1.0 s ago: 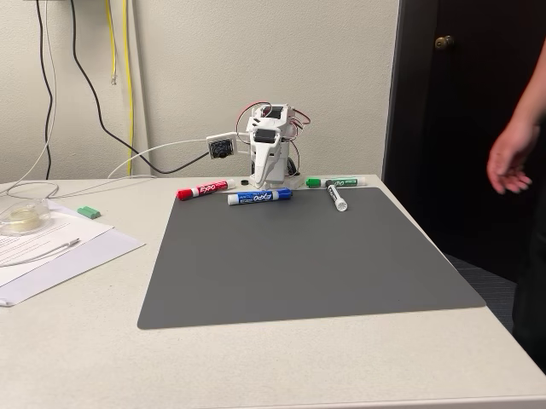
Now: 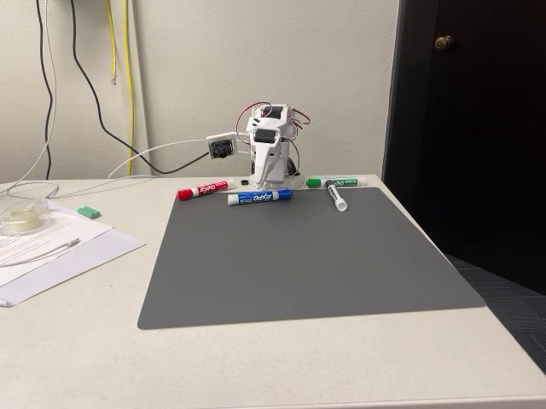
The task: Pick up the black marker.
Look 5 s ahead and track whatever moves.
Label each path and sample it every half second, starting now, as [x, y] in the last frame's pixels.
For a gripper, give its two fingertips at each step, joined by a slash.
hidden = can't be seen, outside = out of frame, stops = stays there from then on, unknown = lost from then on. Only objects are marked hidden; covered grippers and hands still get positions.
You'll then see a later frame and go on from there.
white robot gripper: [258, 187]/[258, 185] [258, 187]/[258, 185] [258, 175]/[259, 173] [269, 167]/[278, 163] [290, 170]/[322, 164] [296, 187]/[326, 185] [307, 192]/[337, 187] [323, 196]/[351, 189] [322, 196]/[349, 188] [319, 199]/[347, 192] [321, 203]/[349, 196]

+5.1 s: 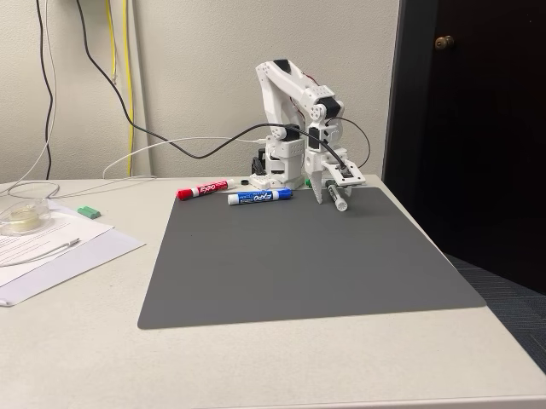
black marker: [336, 195] [327, 195] [323, 196] [323, 194] [329, 184] [346, 165] [350, 154] [325, 146] [293, 138] [277, 134] [282, 138]
white robot gripper: [321, 204]/[349, 197] [321, 203]/[336, 199] [322, 204]/[333, 199] [321, 202]/[332, 197] [327, 191]/[339, 187] [343, 170]/[356, 167] [342, 158]/[357, 155] [315, 150]/[324, 145] [281, 143]/[284, 134] [263, 139]/[263, 128] [269, 142]/[269, 132]

